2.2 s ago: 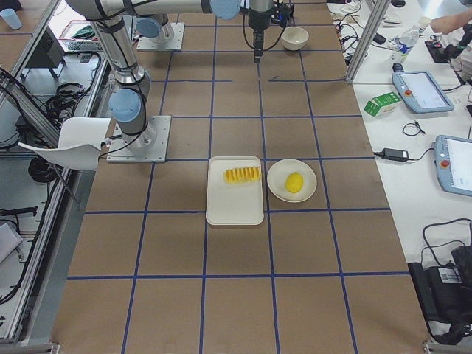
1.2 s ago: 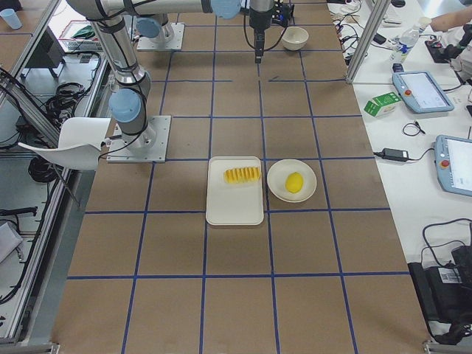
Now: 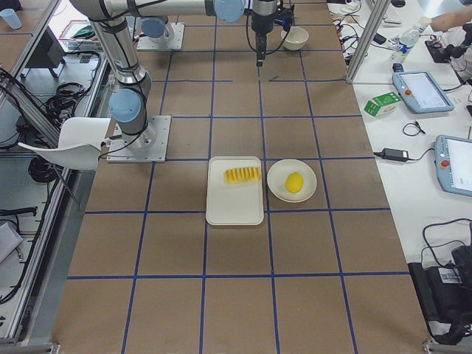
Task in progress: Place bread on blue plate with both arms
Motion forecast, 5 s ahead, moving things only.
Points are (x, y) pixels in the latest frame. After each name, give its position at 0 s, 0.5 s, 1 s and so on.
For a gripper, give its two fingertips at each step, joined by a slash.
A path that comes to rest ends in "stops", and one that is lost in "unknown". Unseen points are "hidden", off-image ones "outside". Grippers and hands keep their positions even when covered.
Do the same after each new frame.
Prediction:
yellow ridged bread: (242, 175) (242, 175) (242, 175) (242, 175) (242, 175) (242, 175) (242, 175) (242, 175) (242, 175) (247, 167) (254, 156)
robot's left gripper: outside outside outside outside outside outside outside outside outside outside (259, 26)/(259, 26)
robot's right gripper: (259, 51)/(259, 66) (256, 75)/(256, 90) (253, 120)/(254, 138) (248, 155)/(251, 173) (248, 163)/(250, 181) (247, 163)/(249, 181) (246, 163)/(248, 181) (245, 165)/(247, 182) (244, 171)/(245, 181) (248, 169)/(249, 173) (256, 157)/(256, 161)

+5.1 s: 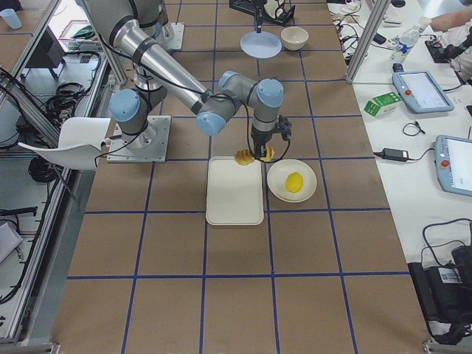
yellow ridged bread: (254, 155) (257, 134) (259, 112) (260, 94) (259, 84) (257, 75) stops
blue plate: (260, 44) (260, 57) (259, 70) (259, 79) stops
robot's left gripper: (259, 31)/(259, 31) (259, 58)/(259, 58) (261, 58)/(261, 61) (265, 28)/(264, 34) outside/(249, 2) outside outside stops
robot's right gripper: (257, 155)/(257, 159) (262, 139)/(262, 142) (265, 111)/(265, 114) (263, 89)/(263, 91) (264, 70)/(264, 72) (259, 74)/(259, 76) (261, 68)/(260, 80) (271, 59)/(270, 74) (270, 44)/(272, 59) (265, 46)/(266, 61) (267, 48)/(268, 62)

